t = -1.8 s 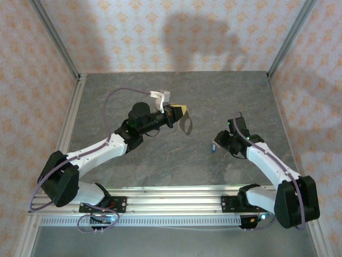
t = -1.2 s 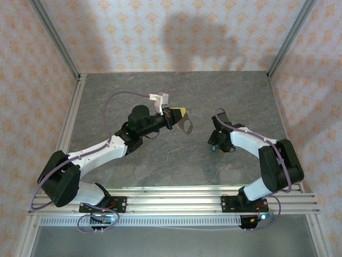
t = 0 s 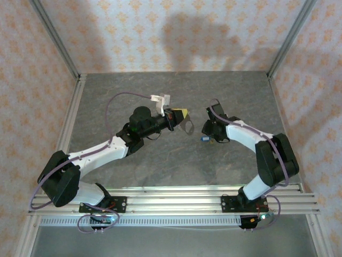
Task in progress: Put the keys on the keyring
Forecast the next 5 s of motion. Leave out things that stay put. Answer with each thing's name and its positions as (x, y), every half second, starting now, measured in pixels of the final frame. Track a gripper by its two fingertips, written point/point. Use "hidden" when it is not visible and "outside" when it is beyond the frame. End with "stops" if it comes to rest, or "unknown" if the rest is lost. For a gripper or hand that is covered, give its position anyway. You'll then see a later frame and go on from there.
key with blue tag: (209, 140) (209, 140) (208, 141) (202, 145) (200, 146) stops
robot's right gripper: (206, 130)/(214, 134) (206, 133)/(213, 136) (206, 136)/(213, 139) (195, 142)/(202, 145) (200, 137)/(207, 140) (200, 140)/(207, 142) (200, 142)/(206, 144) (202, 143)/(205, 144) (201, 143)/(205, 144) (204, 144)/(204, 144) (201, 142)/(208, 144)

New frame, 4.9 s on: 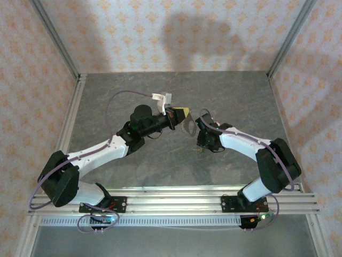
robot's right gripper: (202, 142)/(207, 144) (201, 146)/(207, 148) (204, 146)/(204, 146) (197, 142)/(197, 142) (196, 142)/(199, 143) (197, 142)/(202, 143) (193, 142)/(197, 143) (196, 143)/(198, 143) (196, 143)/(199, 143) (198, 144)/(201, 144) (199, 142)/(199, 142)

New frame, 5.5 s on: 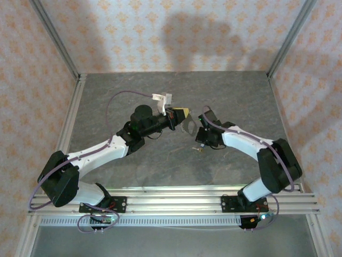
robot's right gripper: (202, 139)/(202, 139) (205, 142)/(214, 146) (205, 146)/(212, 149) (205, 145)/(212, 149) (197, 140)/(205, 143) (195, 143)/(204, 145) (197, 145)/(202, 146) (198, 142)/(198, 142) (196, 140)/(201, 141) (196, 140)/(203, 140) (199, 142)/(203, 142)

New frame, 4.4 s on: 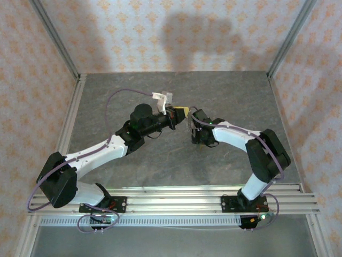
metal keyring plate: (189, 123) (184, 123) (181, 123) (185, 122) (189, 122) (189, 121) (190, 123) (186, 125) (184, 126) (190, 125) (191, 126)
key with blue tag: (201, 144) (201, 144) (202, 144) (203, 137) (203, 127) (203, 132) (203, 145) (210, 147) stops
robot's right gripper: (196, 139)/(202, 139) (199, 142)/(203, 142) (199, 140)/(203, 140) (201, 139)/(201, 139) (202, 122)/(202, 122) (203, 125)/(203, 125) (203, 146)/(203, 146) (214, 147)/(218, 150) (218, 148)/(222, 152) (216, 148)/(220, 153) (215, 150)/(218, 154)

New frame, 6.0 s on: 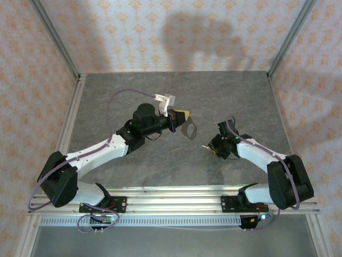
key with blue tag: (211, 146) (211, 146) (211, 146) (211, 146) (211, 146) (211, 146) (211, 146) (211, 146) (211, 146) (215, 140) (214, 119)
robot's right gripper: (211, 146)/(214, 150) (211, 147)/(214, 150) (211, 148)/(214, 151) (212, 150)/(215, 152) (213, 146)/(213, 146) (213, 141)/(215, 142) (213, 146)/(218, 149) (213, 144)/(217, 146) (214, 145)/(215, 146) (217, 137)/(217, 137) (217, 116)/(217, 116)

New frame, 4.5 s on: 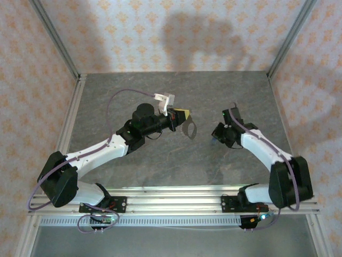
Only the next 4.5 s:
metal keyring plate: (189, 127) (189, 127) (190, 125) (191, 123) (192, 122) (194, 122) (191, 116) (190, 108) (192, 106) (195, 110)
key with blue tag: (215, 140) (214, 119) (212, 117) (209, 115) (207, 112) (208, 111) (212, 112) (216, 113) stops
robot's left gripper: (188, 112)/(188, 112) (188, 113)/(188, 113) (188, 111)/(188, 111) (188, 110)/(188, 110) (192, 105)/(192, 105) (195, 108)/(195, 108) (190, 99)/(190, 99) (191, 88)/(191, 88) (190, 85)/(190, 85) (194, 88)/(194, 88)
robot's right gripper: (217, 136)/(217, 136) (217, 116)/(217, 116) (212, 105)/(212, 105) (210, 106)/(210, 106) (210, 107)/(210, 107) (209, 104)/(209, 104) (218, 104)/(218, 104) (219, 106)/(219, 106) stops

